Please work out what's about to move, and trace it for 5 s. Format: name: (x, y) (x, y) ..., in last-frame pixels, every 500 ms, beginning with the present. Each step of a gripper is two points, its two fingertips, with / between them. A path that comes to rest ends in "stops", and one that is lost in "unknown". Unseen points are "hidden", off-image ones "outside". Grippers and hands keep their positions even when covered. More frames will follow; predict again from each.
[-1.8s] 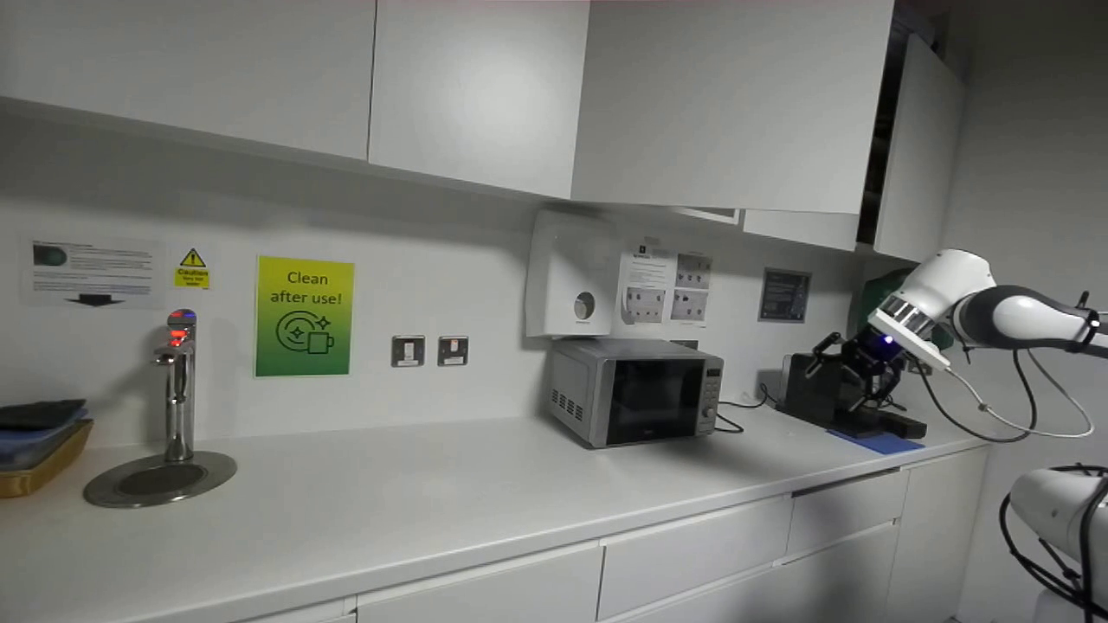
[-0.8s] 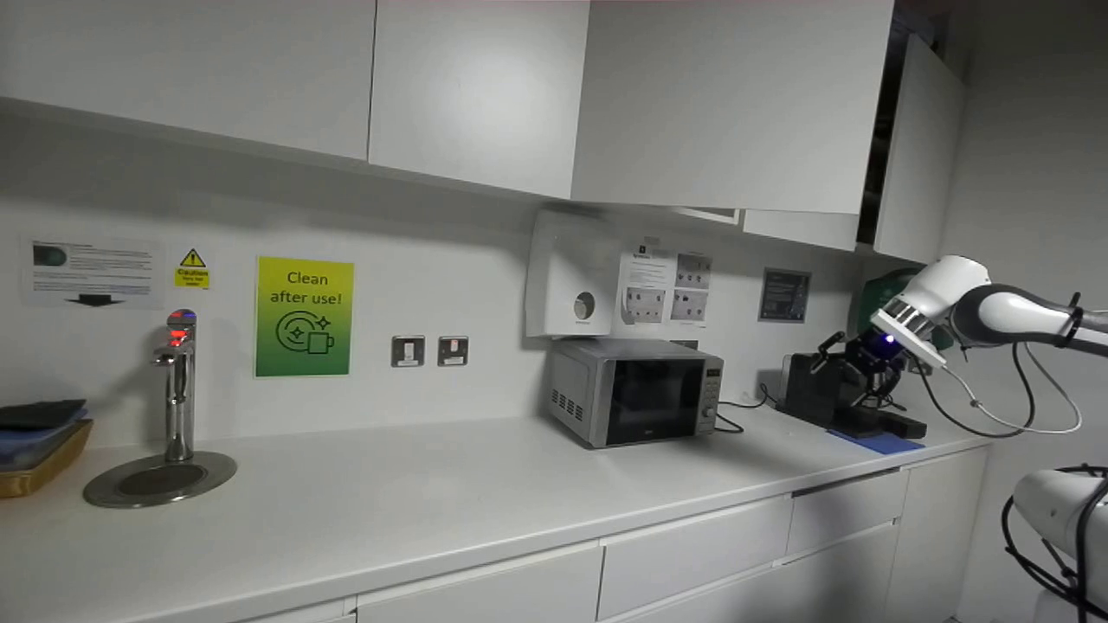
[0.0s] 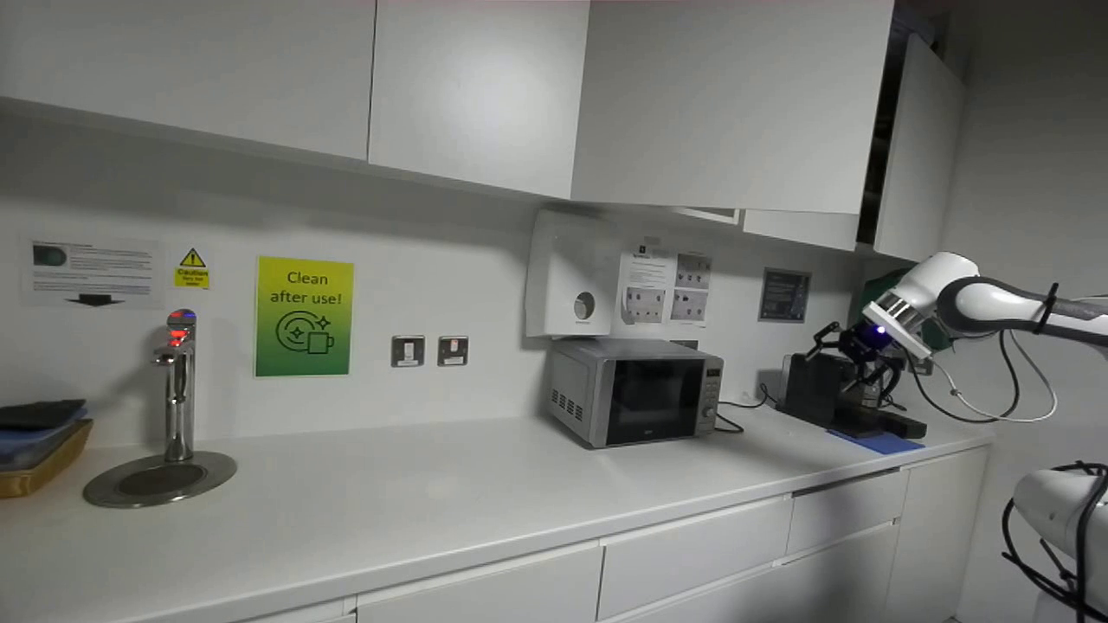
gripper: (838, 390)/(807, 362) (833, 389)/(804, 361) (828, 384)/(801, 354) (828, 385)/(801, 356) (826, 378)/(801, 350) (823, 375)/(799, 347) (814, 368)/(792, 341) (798, 357)/(781, 329) (785, 344)/(772, 316) (776, 324)/(766, 295) (763, 308)/(756, 279)

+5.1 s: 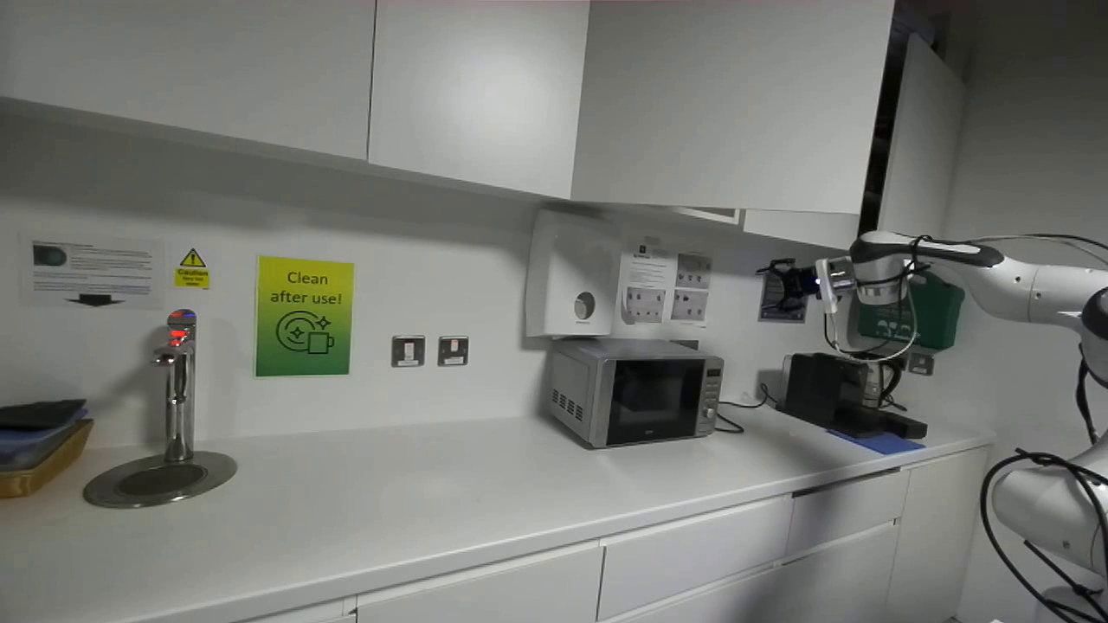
gripper: (761, 306)/(755, 277) (750, 295)/(746, 265) (744, 283)/(742, 252) (742, 268)/(742, 236) (743, 258)/(745, 225) (745, 252)/(750, 219) (745, 253)/(749, 220) (741, 251)/(744, 218) (740, 243)/(745, 210) (739, 233)/(746, 200) (737, 225)/(746, 191)

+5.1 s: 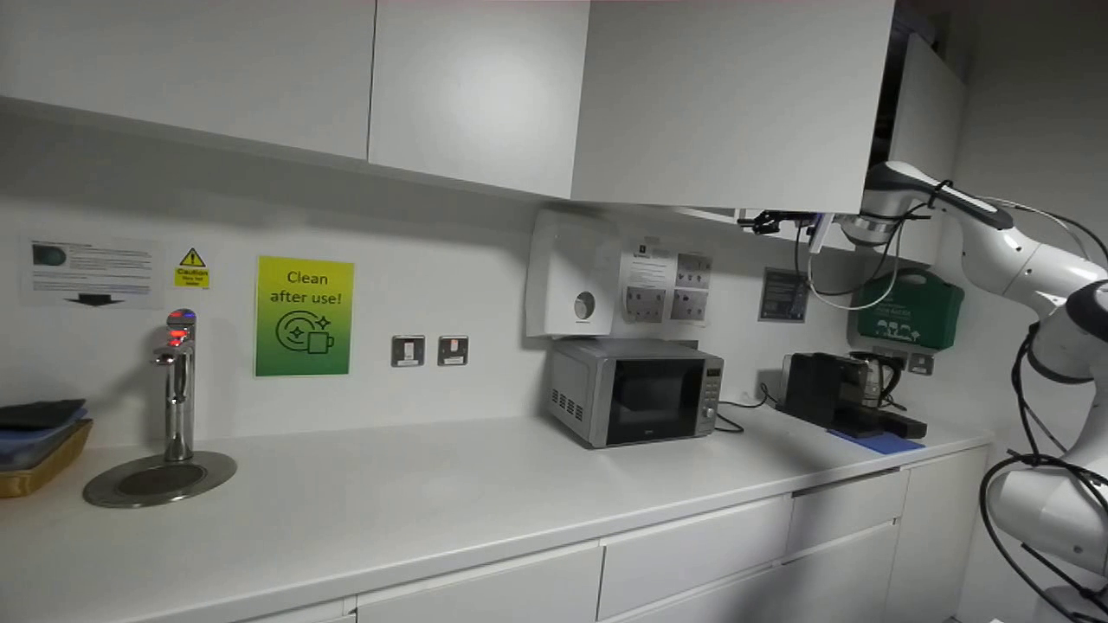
gripper: (737, 223)/(746, 190) (737, 217)/(749, 182) (741, 212)/(756, 178) (741, 208)/(758, 173) (741, 206)/(759, 170) (743, 203)/(764, 167) (745, 200)/(768, 163) (744, 196)/(770, 159) (741, 193)/(769, 156) stops

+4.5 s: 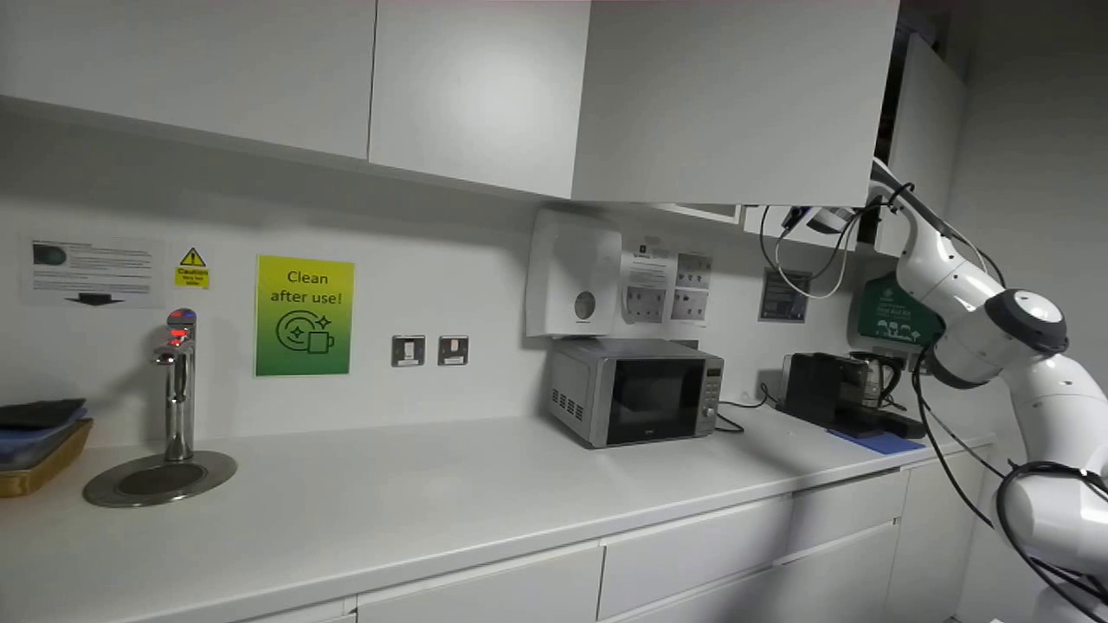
gripper: (738, 191)/(767, 154) (736, 190)/(765, 154) (733, 189)/(763, 153) (728, 189)/(759, 153) (724, 192)/(755, 155) (721, 193)/(751, 156) (720, 194)/(750, 158) (715, 197)/(744, 161) (706, 202)/(735, 165) (701, 204)/(730, 167) (699, 208)/(728, 170)

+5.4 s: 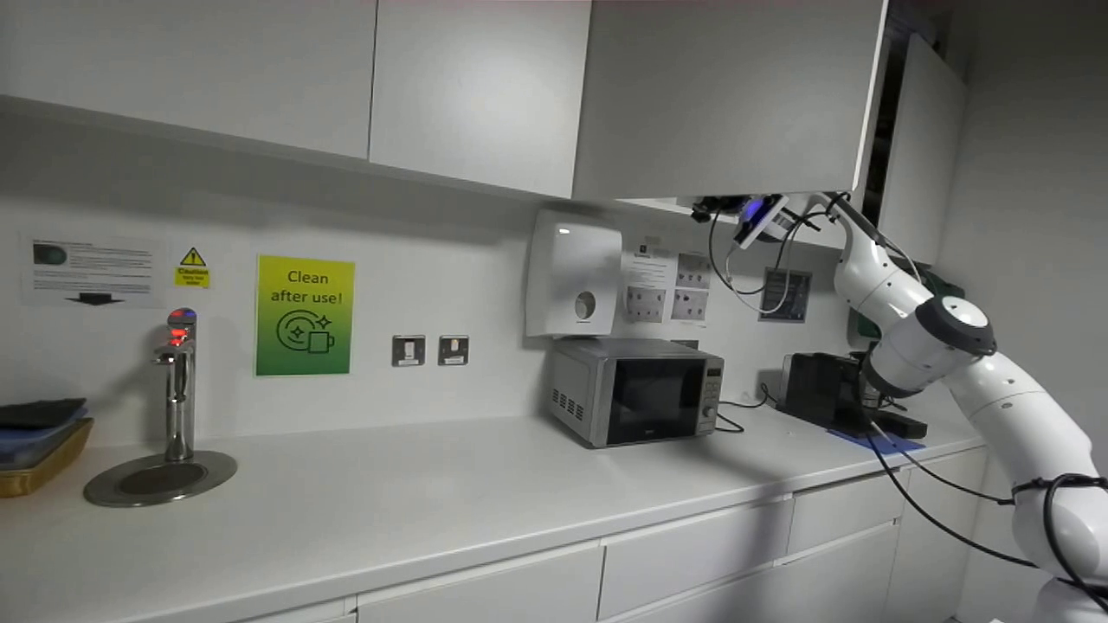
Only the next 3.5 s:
gripper: (695, 209)/(724, 171) (690, 212)/(719, 174) (685, 220)/(711, 181) (693, 236)/(707, 198) (704, 248)/(704, 213) (732, 271)/(719, 242) (763, 281)/(749, 253) (797, 289)/(777, 268)

